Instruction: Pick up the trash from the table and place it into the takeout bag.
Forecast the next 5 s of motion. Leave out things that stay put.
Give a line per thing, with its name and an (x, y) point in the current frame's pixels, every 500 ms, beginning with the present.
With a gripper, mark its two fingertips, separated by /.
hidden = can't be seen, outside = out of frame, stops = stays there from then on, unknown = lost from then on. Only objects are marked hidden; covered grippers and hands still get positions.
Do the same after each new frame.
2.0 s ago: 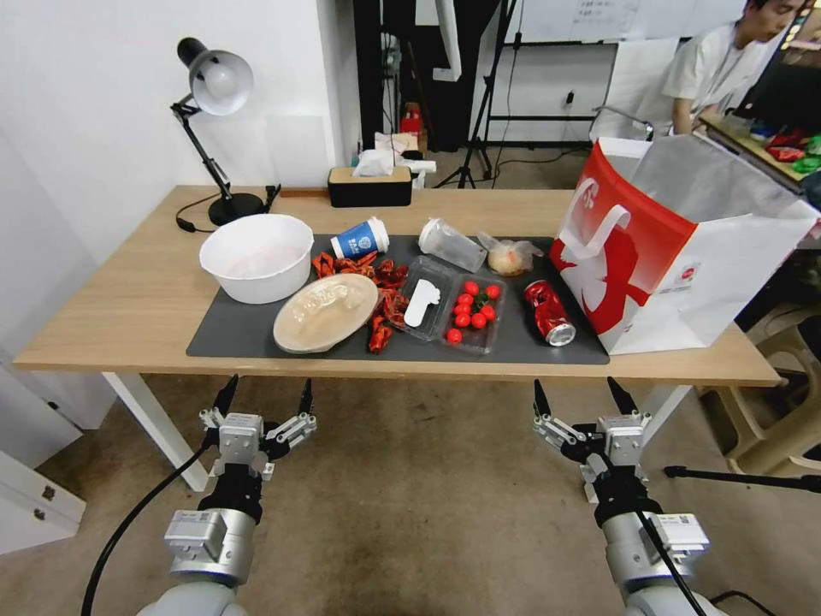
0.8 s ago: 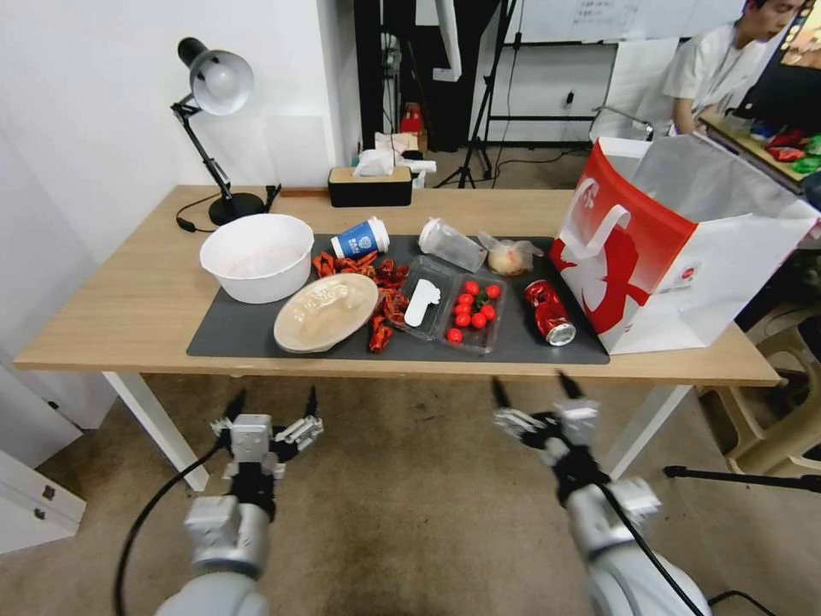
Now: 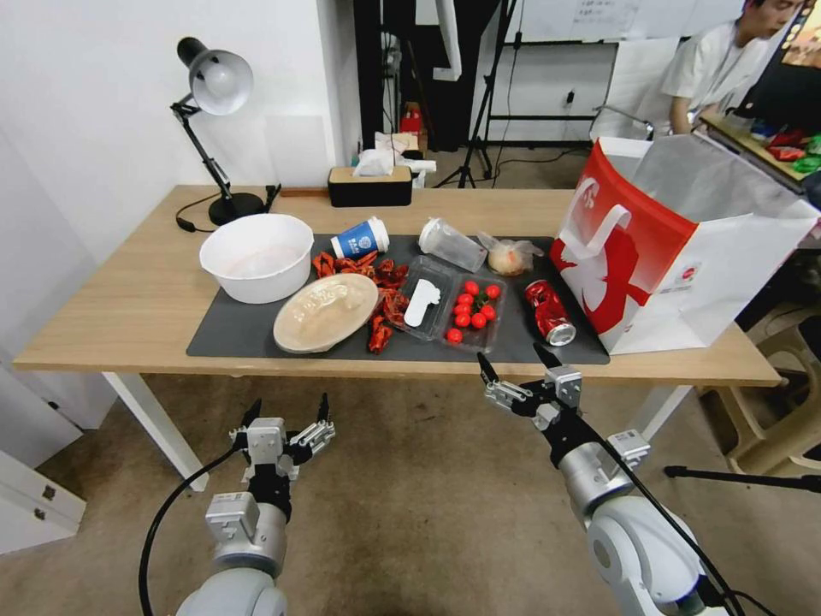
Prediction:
crushed red soda can: (549, 313) (549, 313) (549, 313) (549, 313) (549, 313) (549, 312) (547, 306) (534, 271) (599, 225) (684, 177) (735, 149)
robot's left gripper: (262, 400)/(325, 395) (261, 399)/(323, 394) (251, 400)/(315, 394) (256, 402)/(319, 396) (247, 399)/(312, 395) (245, 401)/(310, 396) (246, 401)/(311, 396) (244, 400)/(309, 395) (241, 400)/(306, 395) (255, 397)/(319, 393) (257, 396)/(321, 393)
robot's right gripper: (535, 343)/(481, 352) (552, 313)/(495, 321) (601, 300)/(545, 293) (592, 311)/(538, 302) (581, 318)/(528, 310) (571, 323)/(533, 317) (568, 321)/(534, 316) (553, 279)/(520, 279) (579, 211)/(542, 211) (747, 160)/(701, 152) (772, 184)/(710, 171)

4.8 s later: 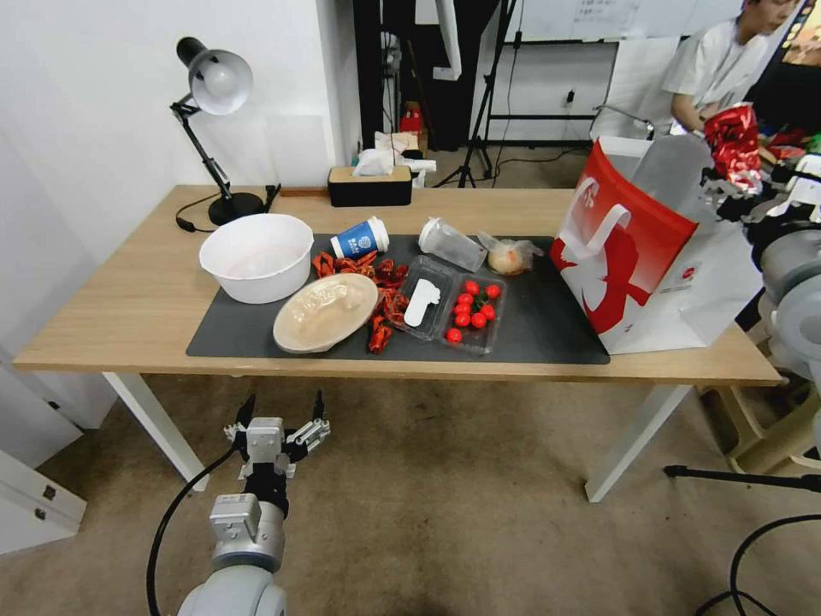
robot's right gripper: (761, 175)/(715, 166) (780, 185)/(703, 170) (771, 151)/(693, 139) (670, 196)/(596, 206) (654, 326)/(587, 337) (616, 383)/(558, 384) (608, 382)/(551, 383) (607, 380)/(550, 381) (599, 376)/(543, 377) (551, 314)/(497, 318) (538, 278)/(484, 279)

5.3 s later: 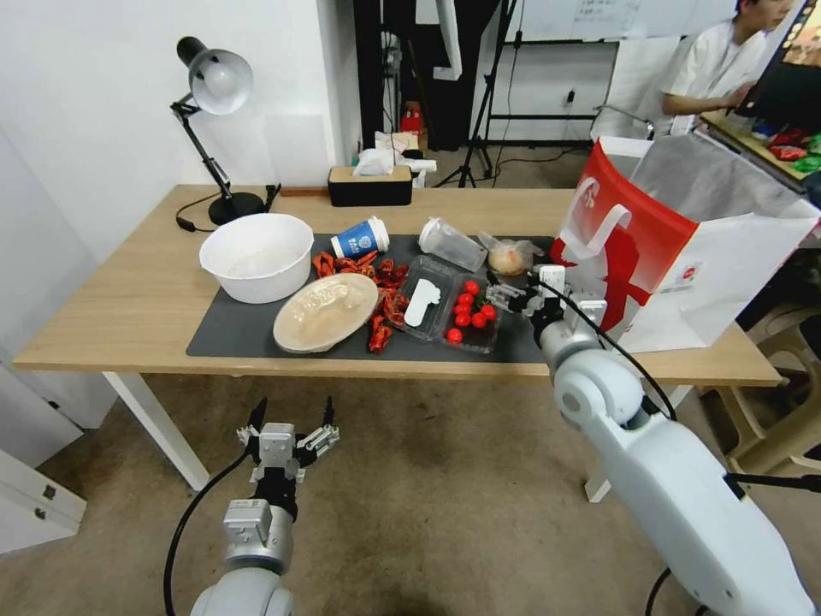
bun in clear plastic bag: (508, 257) (508, 257) (508, 257) (507, 256) (507, 255) (508, 255) (509, 254) (512, 252) (522, 247) (539, 243) (657, 180)
robot's right gripper: (542, 269)/(490, 269) (537, 249)/(489, 247) (544, 246)/(497, 243) (542, 249)/(497, 248) (540, 252)/(495, 253) (538, 255)/(494, 256) (534, 254)/(499, 255) (518, 259)/(507, 259) (526, 249)/(522, 249) (542, 244)/(537, 245) (572, 203)/(566, 204)

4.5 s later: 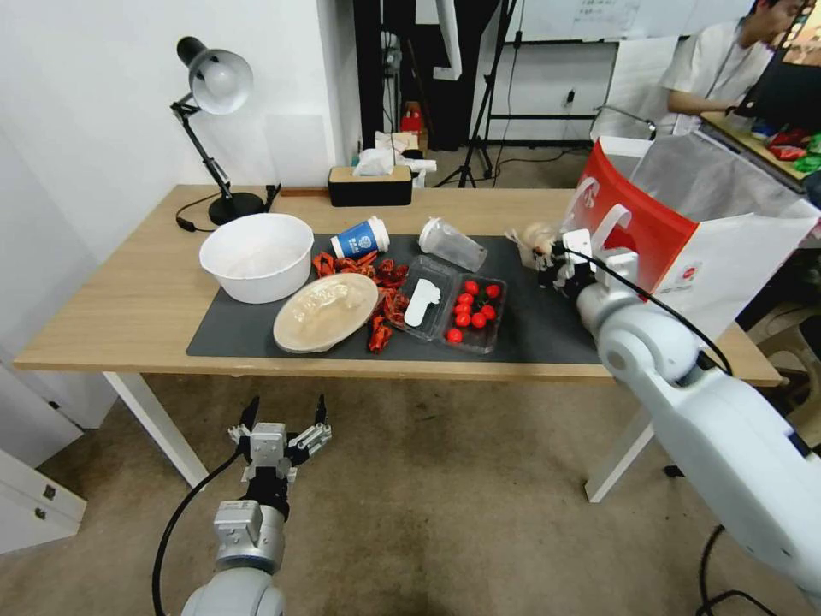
bun in clear plastic bag: (539, 243) (657, 180) (776, 117) (750, 162) (738, 162) hidden hidden hidden hidden hidden hidden
robot's right gripper: (542, 244)/(537, 245) (572, 203)/(566, 204) (785, 118)/(778, 117) (741, 171)/(736, 170) (748, 173)/(717, 170) (763, 175)/(692, 168) (760, 152)/(683, 144) (719, 137)/(643, 142) (668, 223)/(597, 235) (651, 339)/(587, 342) (635, 374)/(575, 373)

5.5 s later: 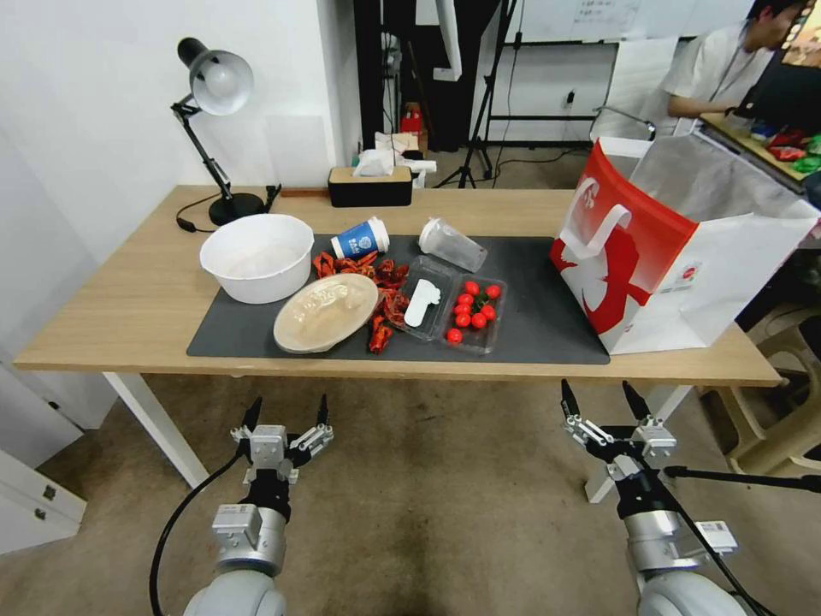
clear plastic cup: (452, 245) (452, 245) (452, 245) (452, 245) (452, 245) (452, 245) (452, 245) (452, 245) (452, 243) (452, 242) (465, 222)
robot's right gripper: (626, 382)/(566, 380) (627, 383)/(568, 381) (621, 382)/(562, 380) (577, 319)/(520, 325) (533, 245)/(477, 259) (472, 217)/(428, 235) (457, 195)/(419, 219) (468, 205)/(432, 230) (474, 220)/(439, 242) (470, 233)/(445, 248) (461, 240)/(451, 246)

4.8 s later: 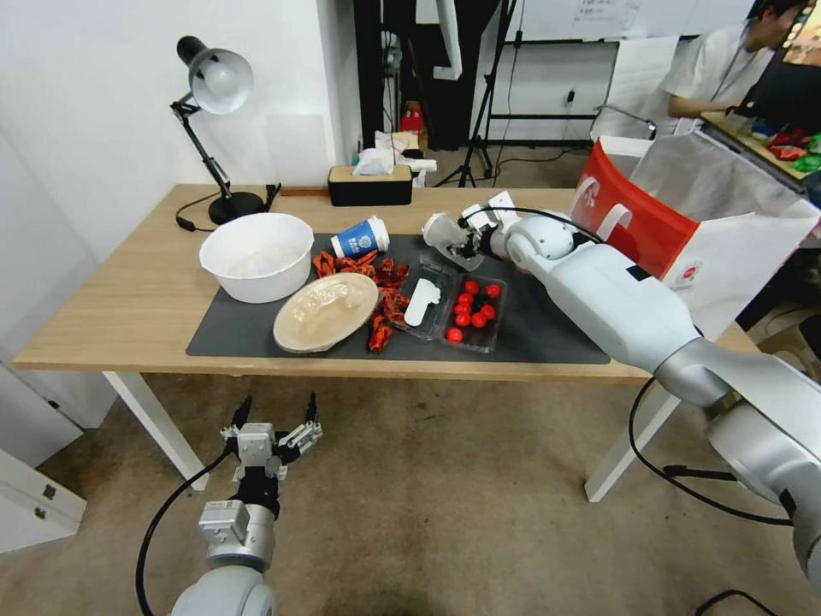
clear plastic cup: (452, 241) (484, 194) (517, 146) (637, 136) (709, 159) hidden hidden hidden hidden hidden hidden
robot's right gripper: (464, 238)/(449, 246) (455, 233)/(453, 234) (488, 156)/(487, 157) (669, 132)/(666, 133) (736, 167)/(734, 167) (740, 172)/(698, 172) (762, 153)/(680, 150) (723, 178)/(648, 179) (689, 314)/(620, 313) (641, 380)/(579, 375) (620, 403)/(561, 396)

